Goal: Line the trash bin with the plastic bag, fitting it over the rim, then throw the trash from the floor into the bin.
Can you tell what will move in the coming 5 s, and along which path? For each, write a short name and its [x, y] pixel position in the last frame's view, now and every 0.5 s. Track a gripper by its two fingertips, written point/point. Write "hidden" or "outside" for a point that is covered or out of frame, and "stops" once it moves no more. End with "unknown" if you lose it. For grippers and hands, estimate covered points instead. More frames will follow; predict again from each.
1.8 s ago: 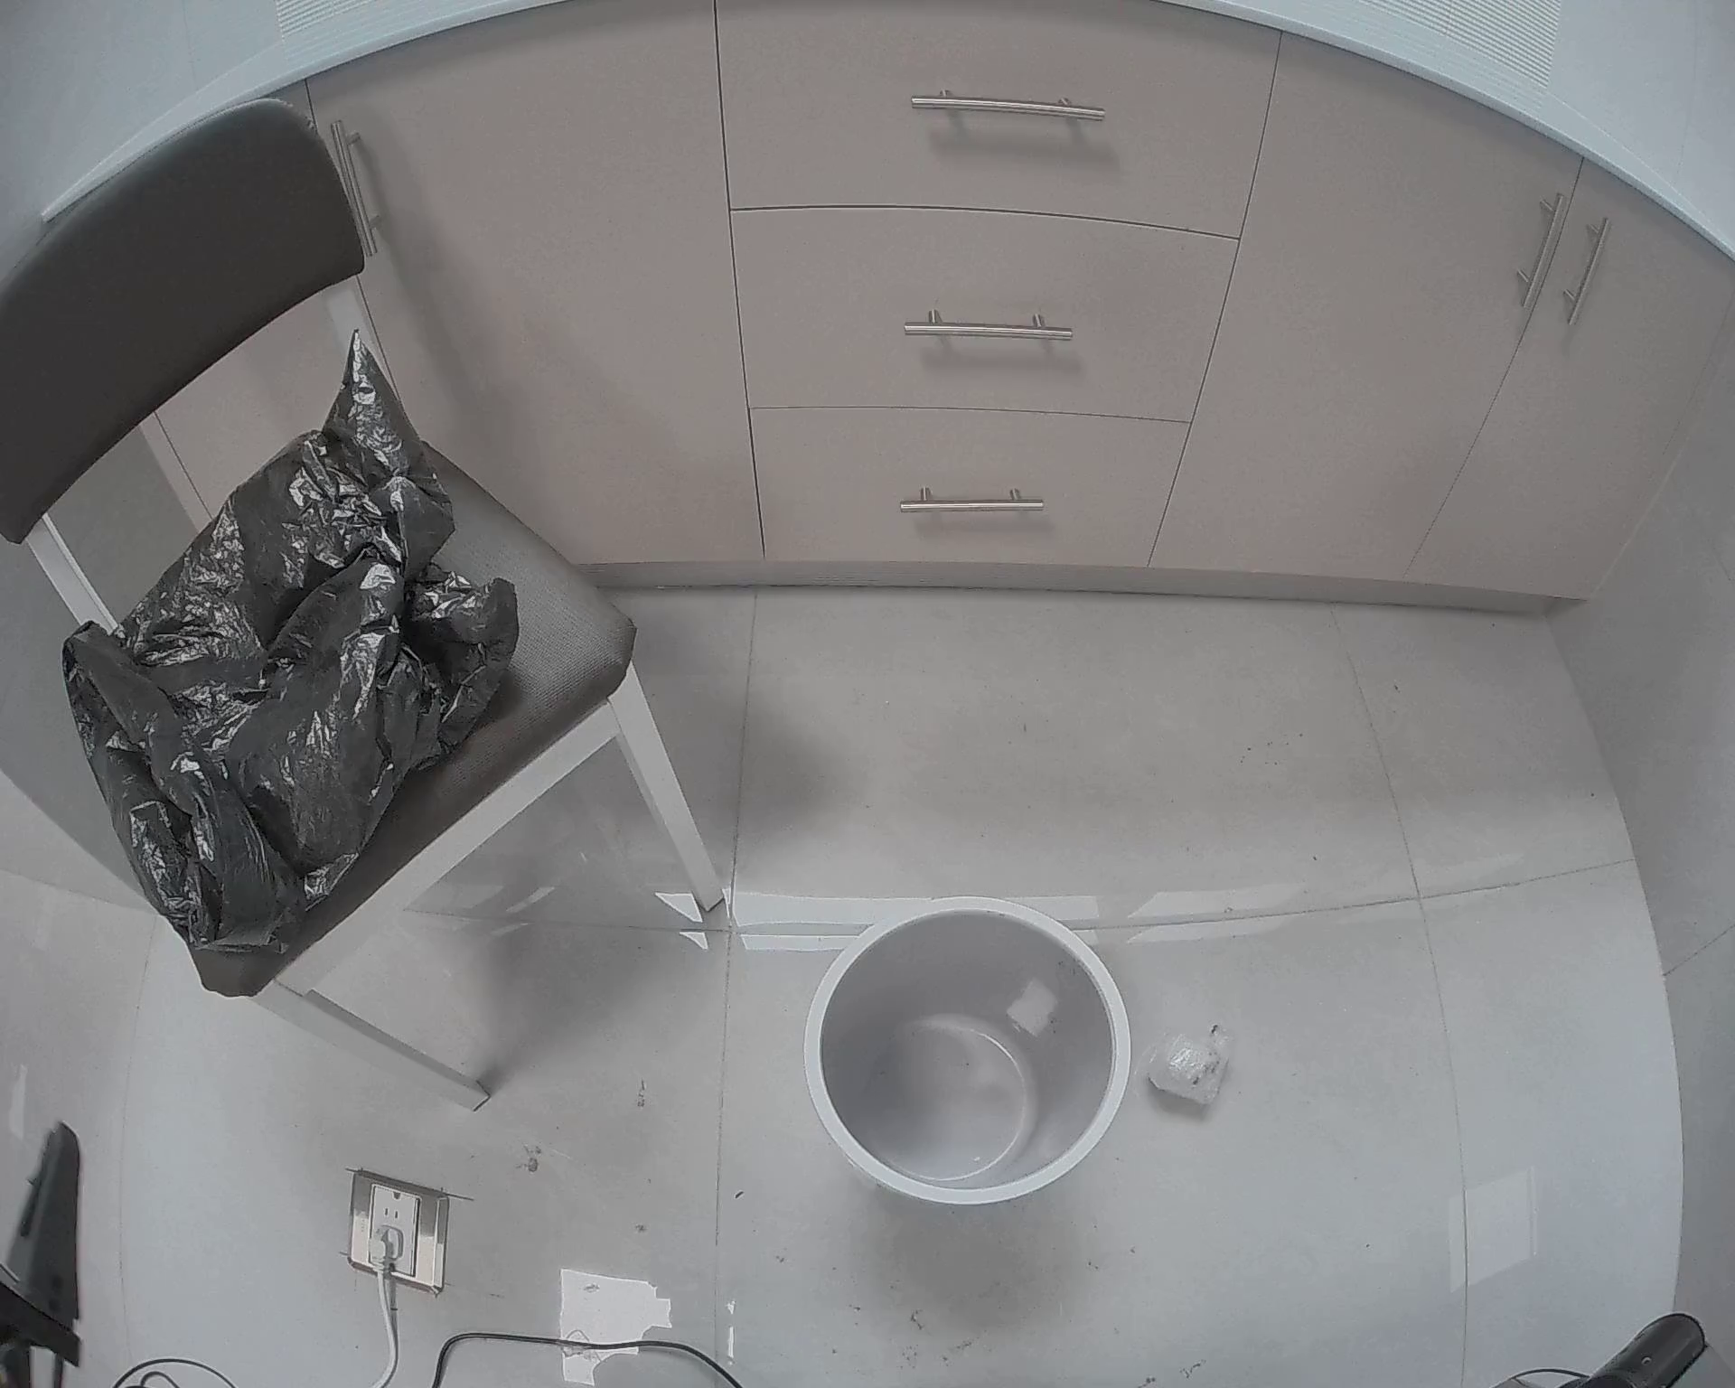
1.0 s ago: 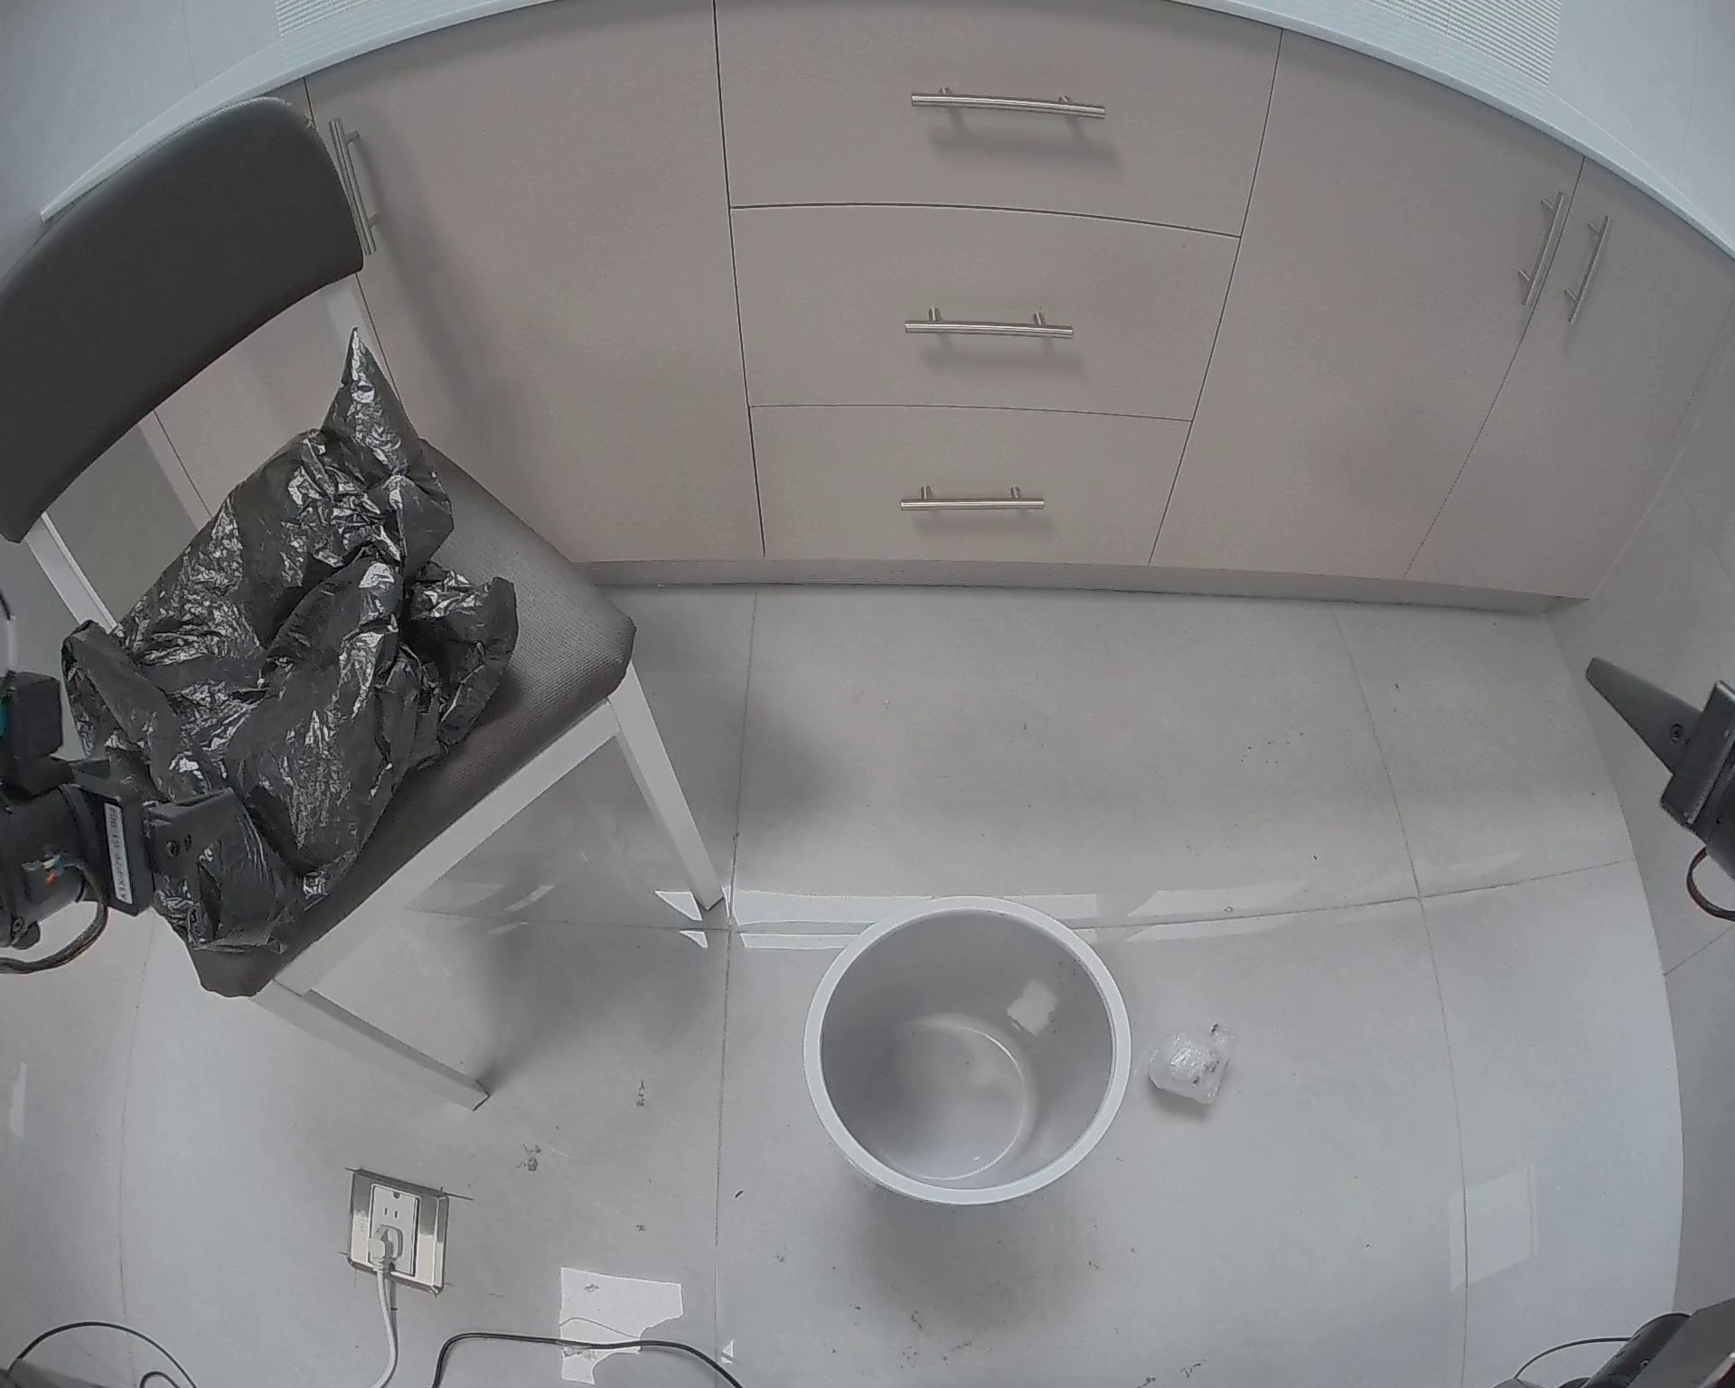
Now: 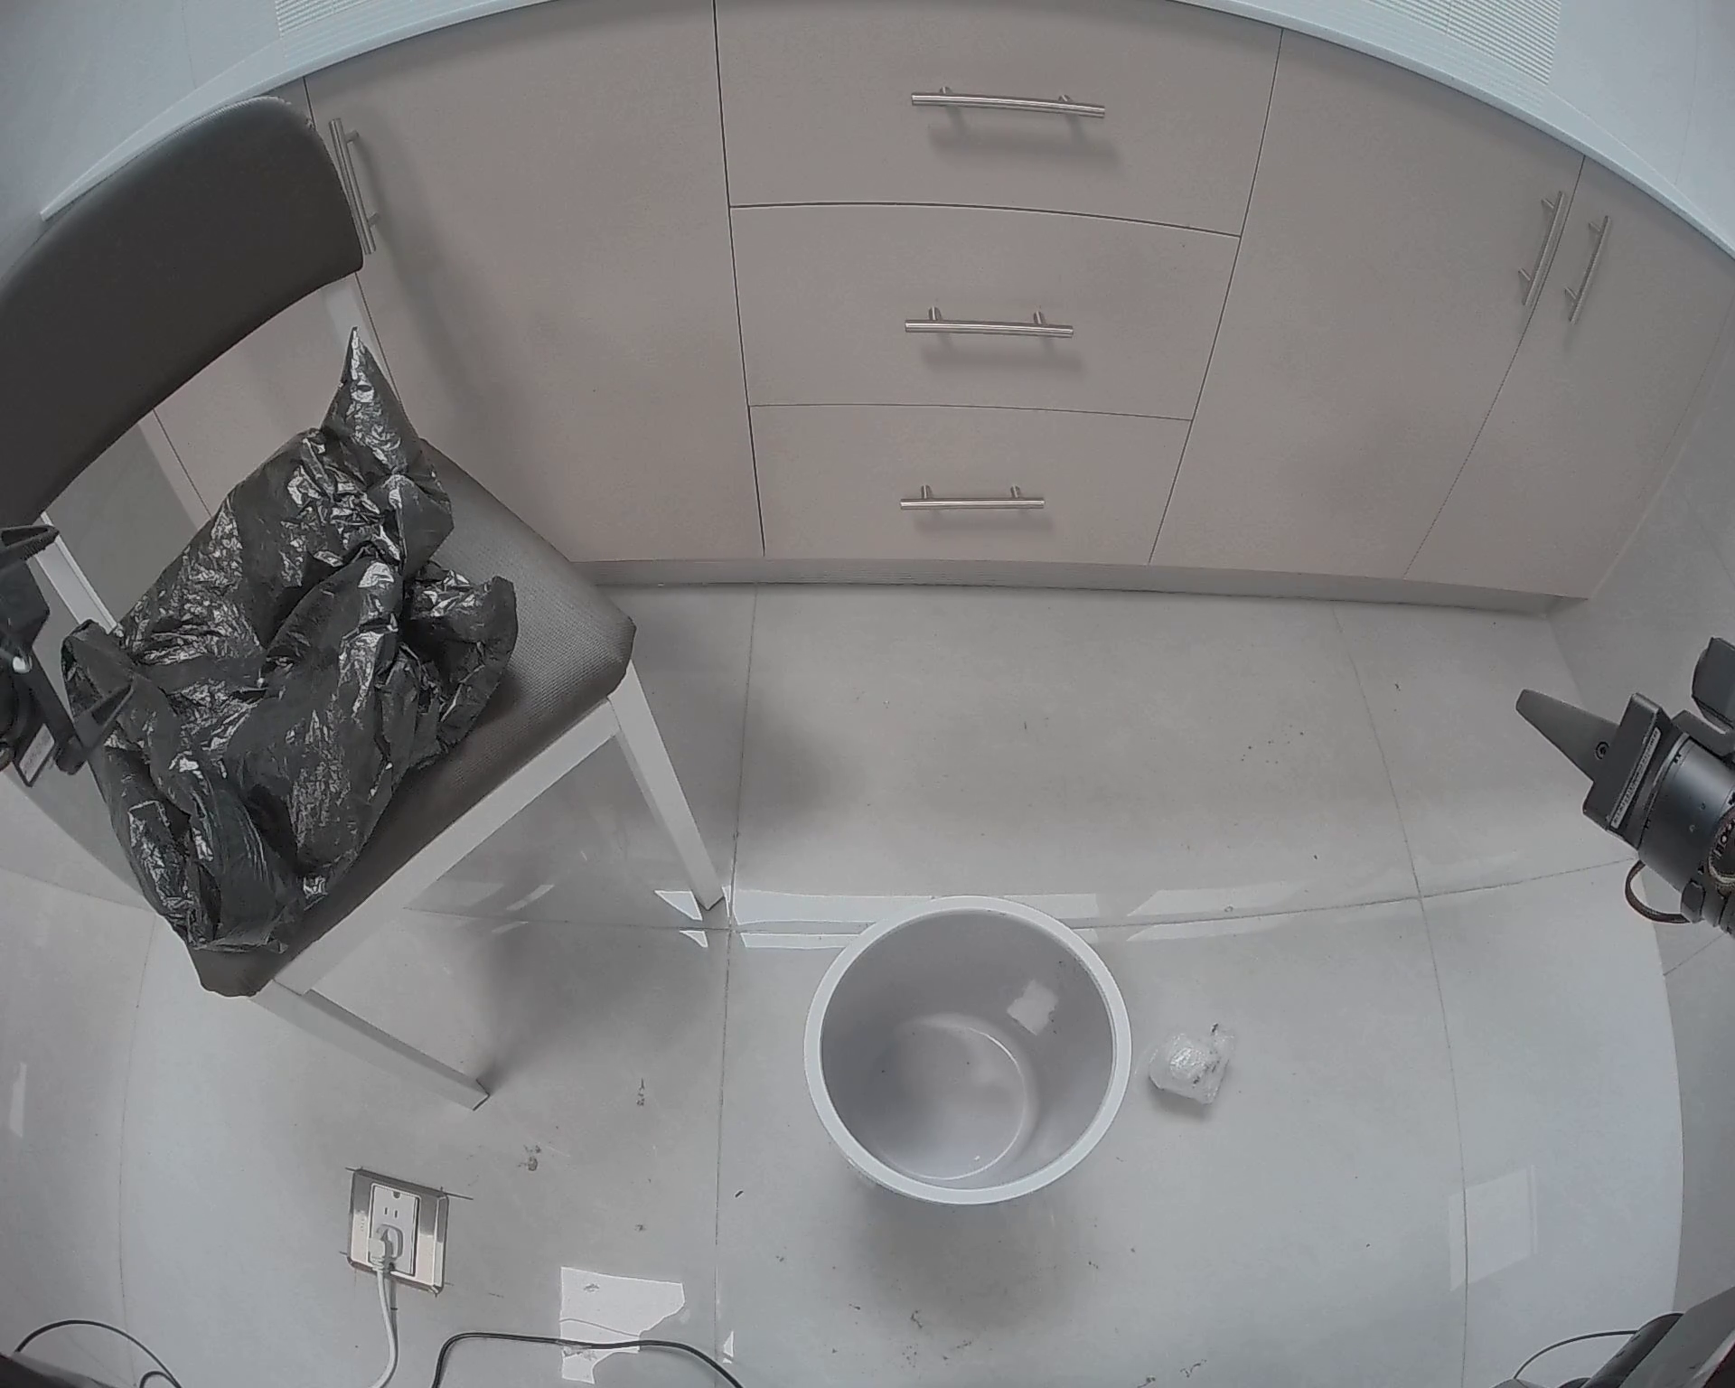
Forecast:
black plastic bag: [285, 670] [285, 670] [285, 670] [288, 677] [298, 684] [305, 686] [323, 644] [331, 594] [418, 573] [664, 549] [910, 525]
robot's left gripper: [50, 547]/[124, 688] [91, 688]/[146, 848] [135, 682]/[175, 838] [200, 703]/[234, 858] [232, 734]/[263, 889] [266, 831]/[267, 838] [285, 782]/[288, 788] [314, 605]/[319, 606] [412, 450]/[415, 443] [816, 271]/[816, 258] [847, 289]/[847, 277]
robot's right gripper: [1530, 697]/[1533, 699] [1523, 703]/[1526, 705] [1522, 703]/[1525, 705] [1522, 704]/[1525, 706] [1517, 709]/[1520, 711] [1515, 713]/[1518, 715] [1514, 714]/[1517, 716] [1509, 719]/[1512, 721] [1494, 734]/[1498, 736] [1375, 786]/[1379, 787] [1195, 817]/[1200, 817]

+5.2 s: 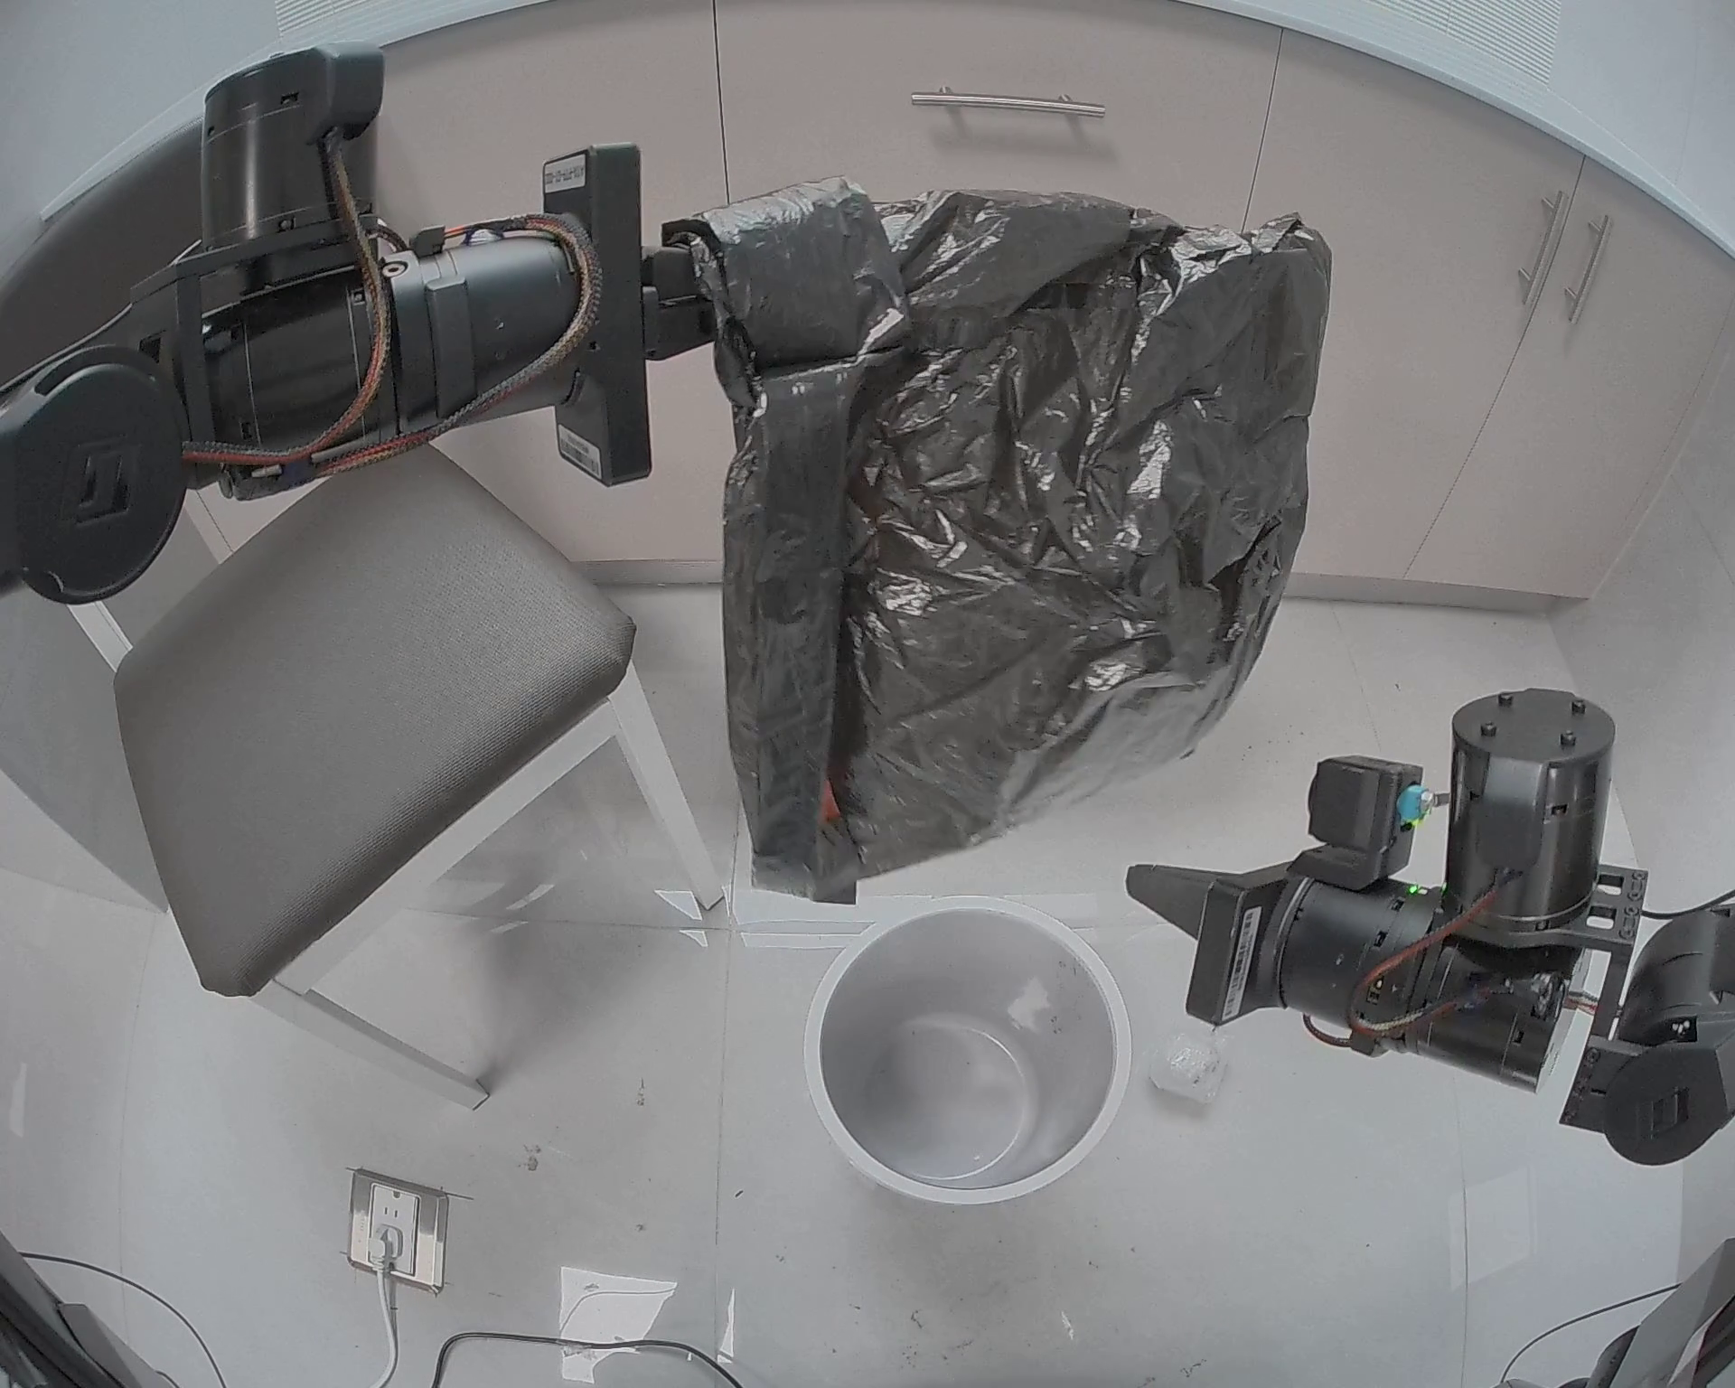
black plastic bag: [1009, 515] [881, 493] [878, 556] [932, 551] [926, 548] [933, 553] [951, 559] [976, 628] [1003, 740] [971, 935] [1084, 981]
robot's left gripper: [802, 291]/[802, 280] [742, 288]/[743, 278] [820, 303]/[824, 292] [837, 285]/[841, 274] [842, 276]/[847, 265] [845, 282]/[849, 272] [845, 286]/[849, 276] [856, 350]/[861, 339] [874, 717]/[880, 709] [748, 900]/[750, 894] [889, 1011]/[892, 1006]
robot's right gripper: [1141, 871]/[1147, 870] [1108, 905]/[1114, 903] [1101, 915]/[1107, 913] [930, 990]/[1097, 921] [889, 907]/[1064, 874] [891, 887]/[1061, 863] [929, 855]/[1056, 840] [1038, 808]/[1046, 807] [1103, 837]/[1108, 837] [1194, 941]/[1196, 942] [1244, 1015]/[1245, 1015]

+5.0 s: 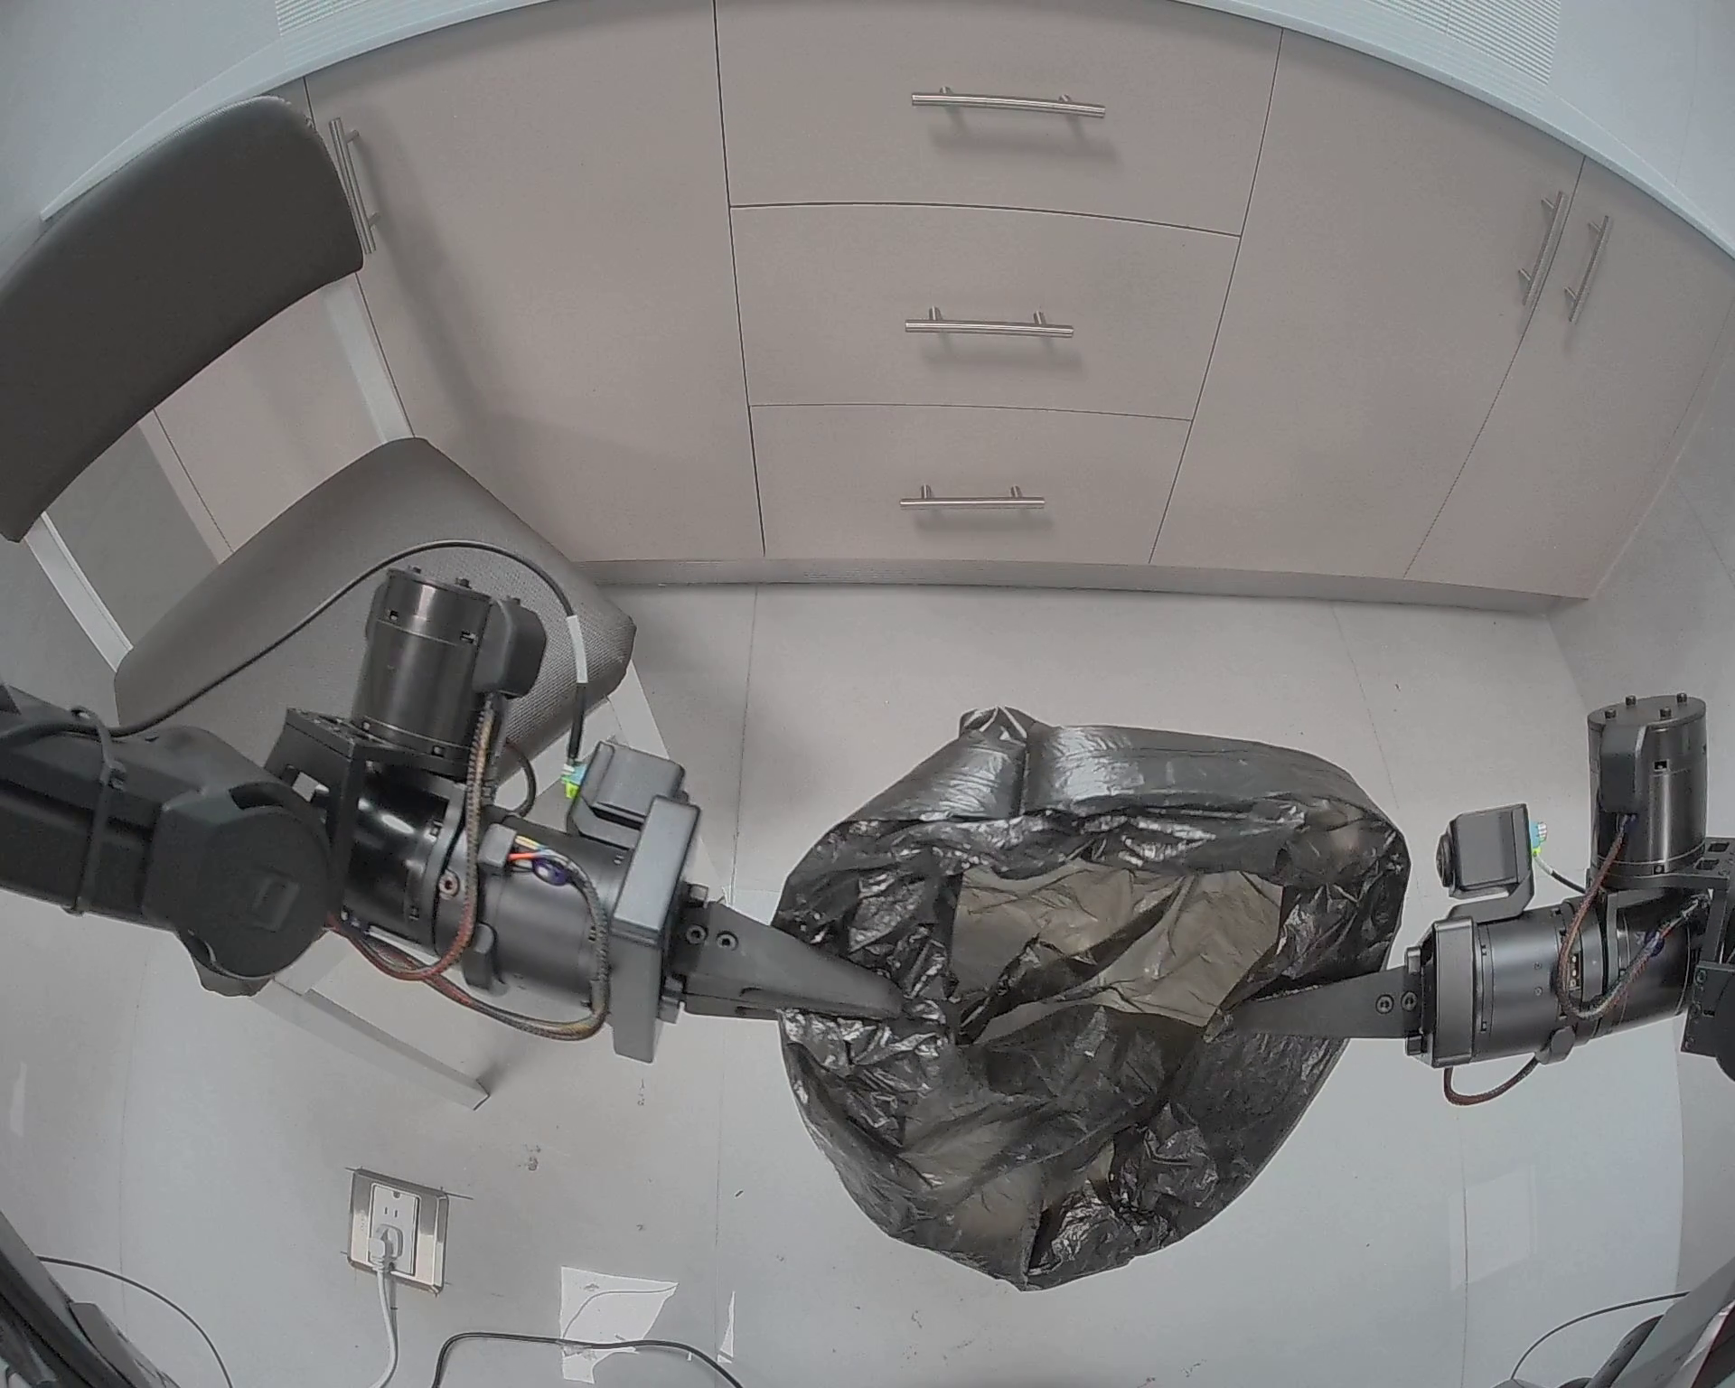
black plastic bag: [1084, 981] [1084, 1009] [1025, 935] [1035, 987] [1046, 1040] [1063, 1082] [1053, 1072] [1043, 1082] [1032, 1087] stops
robot's left gripper: [889, 1011]/[892, 1006] [920, 1059]/[924, 1055] [863, 982]/[866, 977] [868, 985]/[871, 980] [928, 1079]/[932, 1075] [966, 1133]/[970, 1129] [968, 1136]/[972, 1133] [989, 1146]/[993, 1143] [995, 1128]/[999, 1125] stops
robot's right gripper: [1244, 1015]/[1245, 1015] [1215, 1033]/[1217, 1033] [1151, 980]/[1153, 980] [1088, 1017]/[1091, 1016] [1102, 1087]/[1104, 1086] [1171, 1116]/[1175, 1115] [1188, 1084]/[1208, 1079] [1178, 1088]/[1271, 1052] [1149, 1086]/[1257, 1015] [1040, 1036]/[1174, 923] [1051, 1061]/[1188, 944]

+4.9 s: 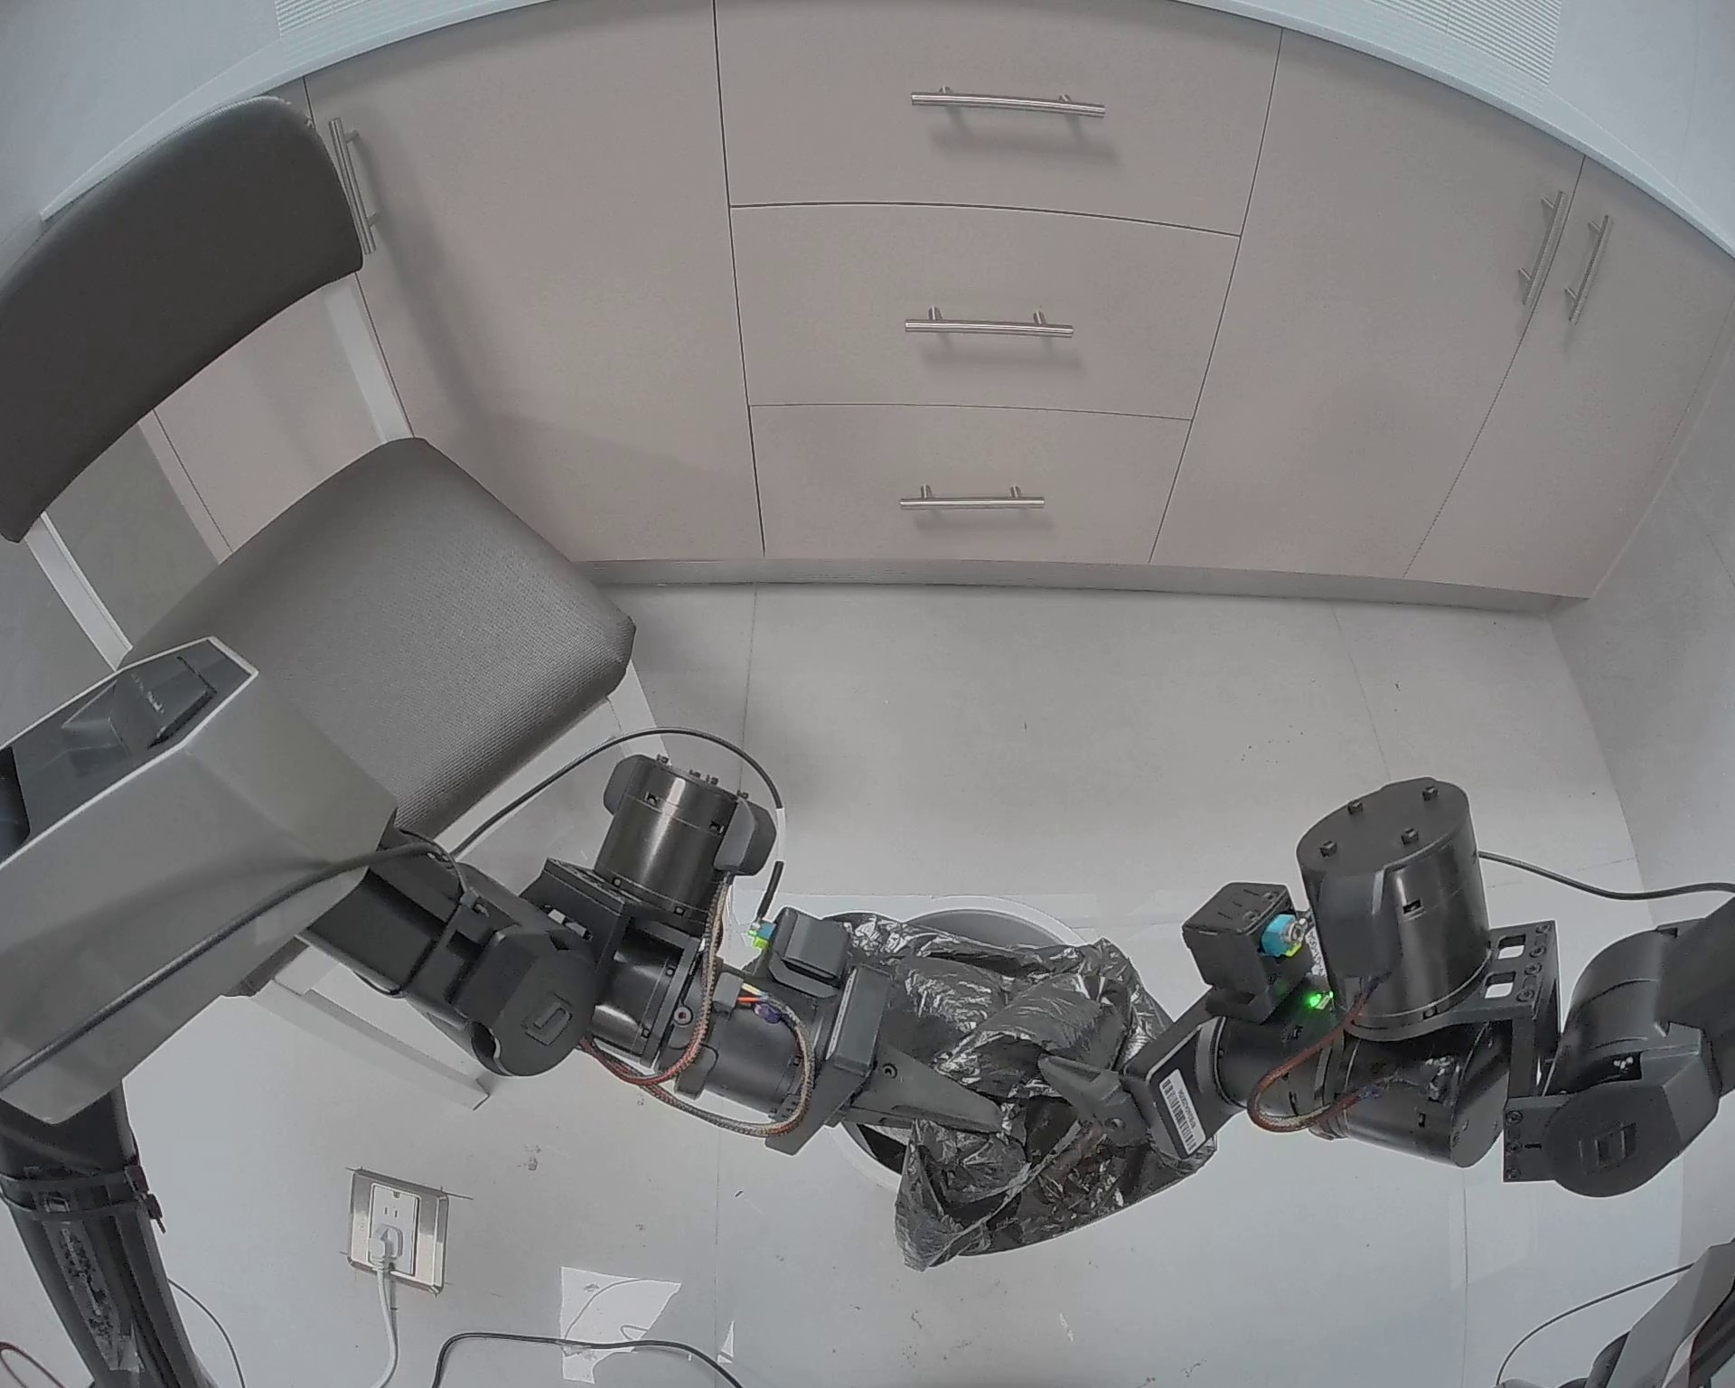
robot's left gripper: [992, 1126]/[996, 1123] [991, 1125]/[995, 1122] [991, 1124]/[995, 1120] [990, 1125]/[994, 1122] [990, 1124]/[994, 1121] [993, 1116]/[997, 1112] [951, 1148]/[1045, 1067] [845, 1027]/[934, 952] [834, 919]/[839, 917] [848, 937]/[854, 935] [922, 1026]/[928, 1025]
robot's right gripper: [1056, 1053]/[1193, 937] [1042, 1121]/[1180, 987] [1035, 1102]/[1169, 983] [1025, 1045]/[1159, 926] [1047, 1047]/[1179, 932] [1120, 969]/[1125, 964] [1117, 966]/[1123, 961] [1119, 955]/[1124, 950] [1110, 940]/[1116, 935] stops

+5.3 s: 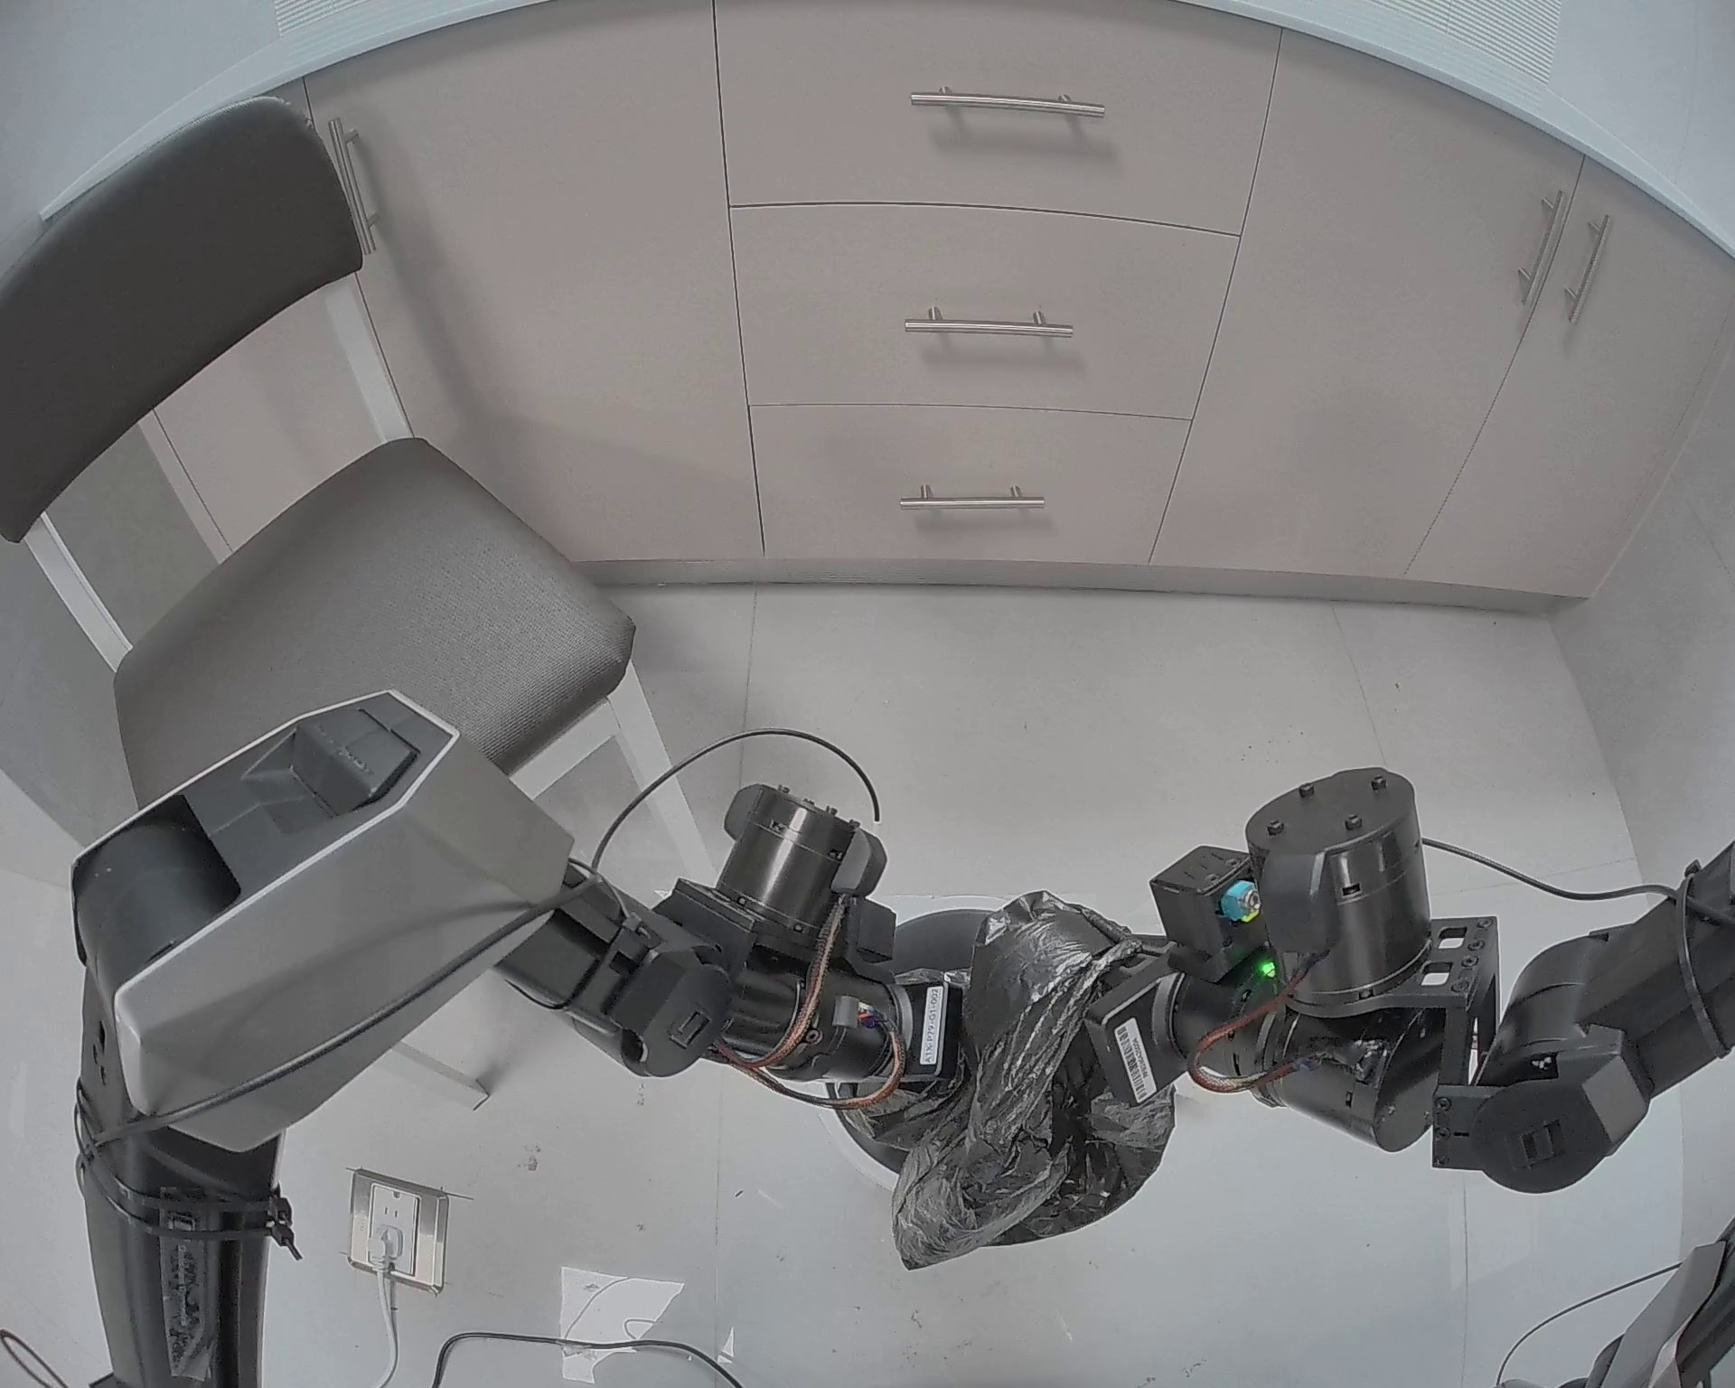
robot's left gripper: [970, 1058]/[976, 1057] [1010, 1098]/[1016, 1099] [1001, 1116]/[1007, 1117] [986, 1091]/[992, 1091] [916, 1096]/[1052, 1098] [900, 1106]/[1036, 1102] [871, 1097]/[1007, 1080] [768, 1055]/[897, 1031] [732, 1024]/[838, 1008] [784, 1028]/[789, 1028] [874, 1065]/[878, 1066]

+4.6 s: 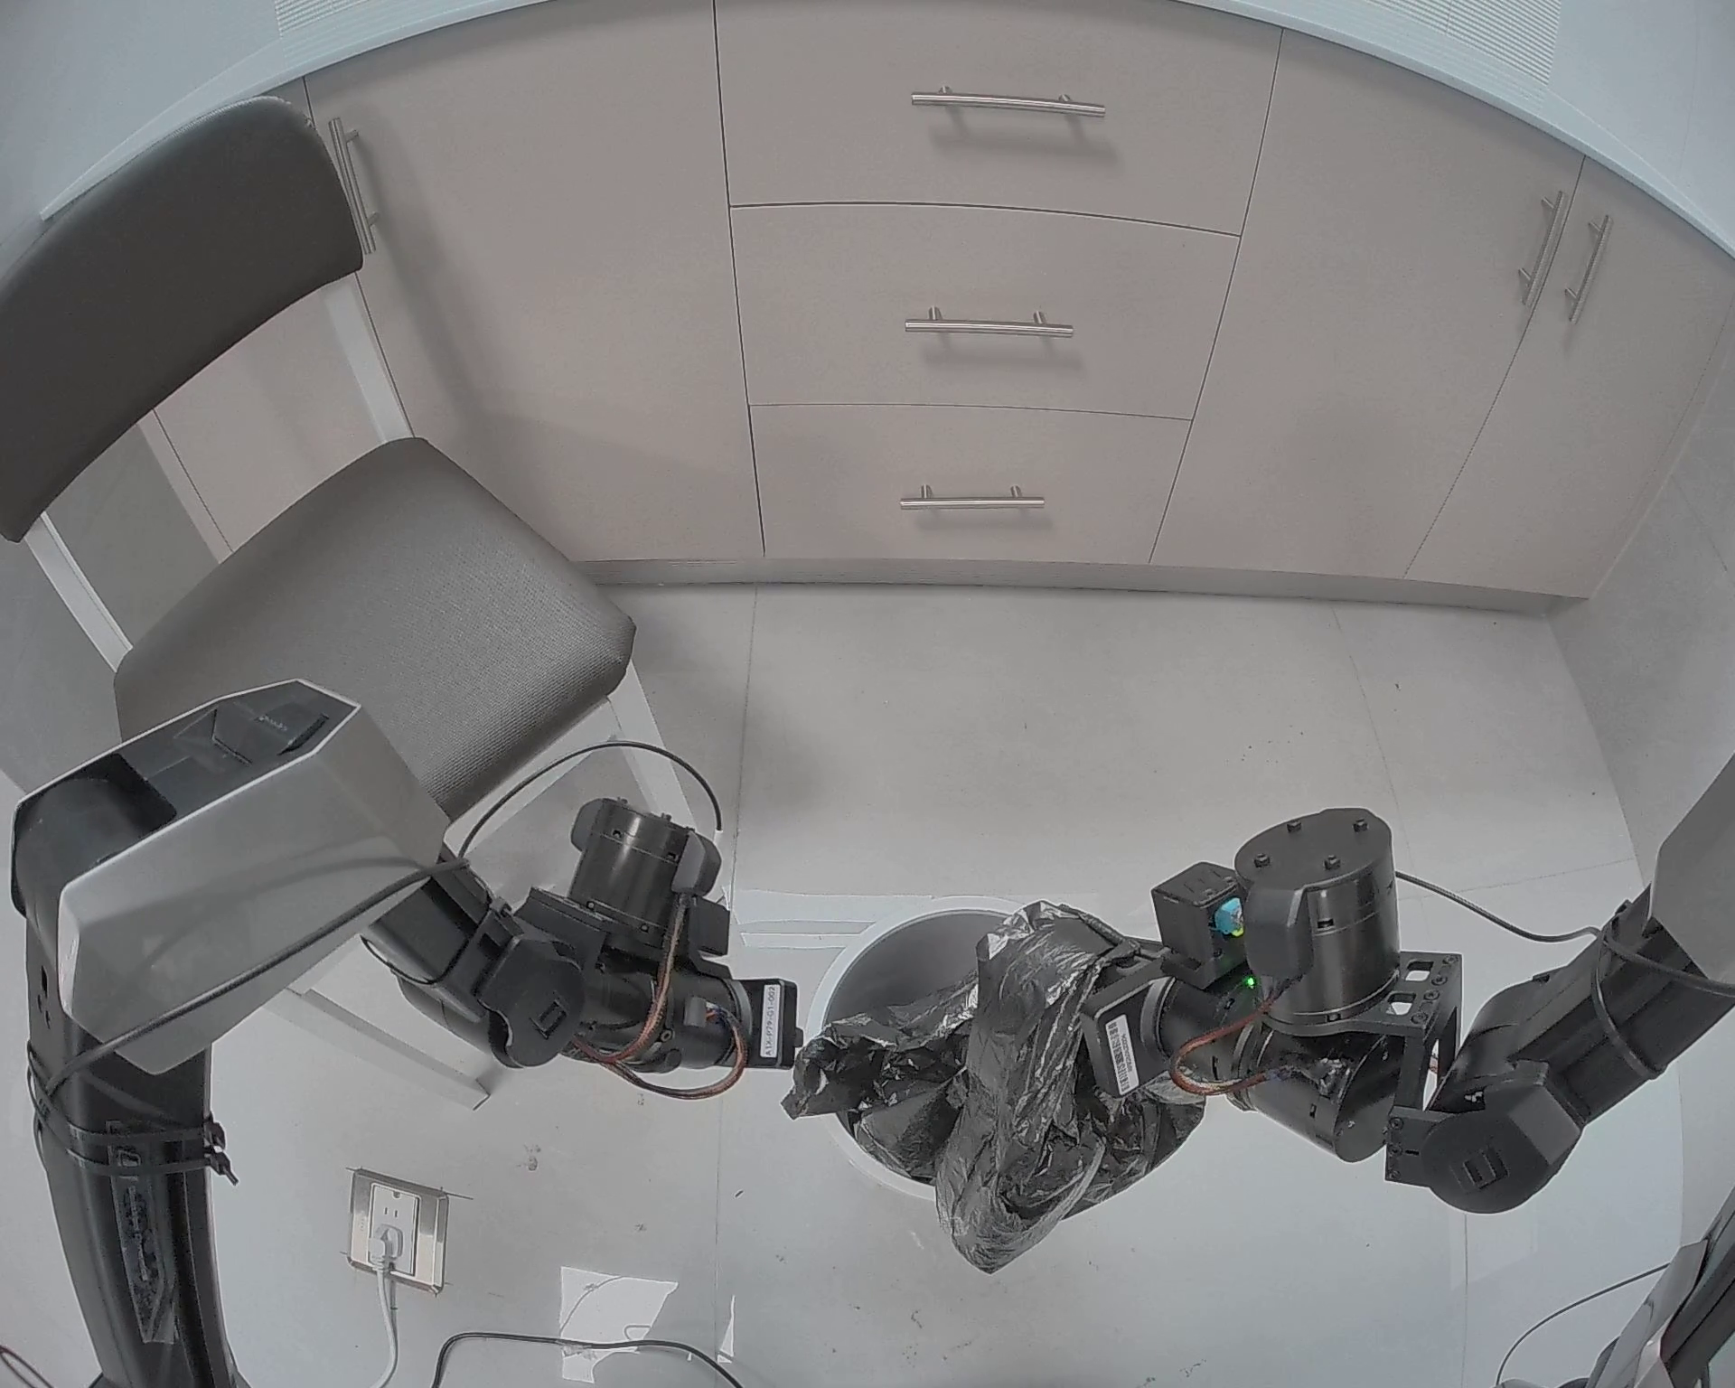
robot's left gripper: [797, 1040]/[802, 1040] [886, 1064]/[891, 1065] [951, 1067]/[956, 1067] [984, 1052]/[989, 1052] [947, 1077]/[953, 1078] [908, 1030]/[914, 1030] [807, 1050]/[812, 1050] [802, 1041]/[810, 1041] [811, 1073]/[975, 1095] [885, 1143]/[1049, 1187] [921, 1114]/[1084, 1152]

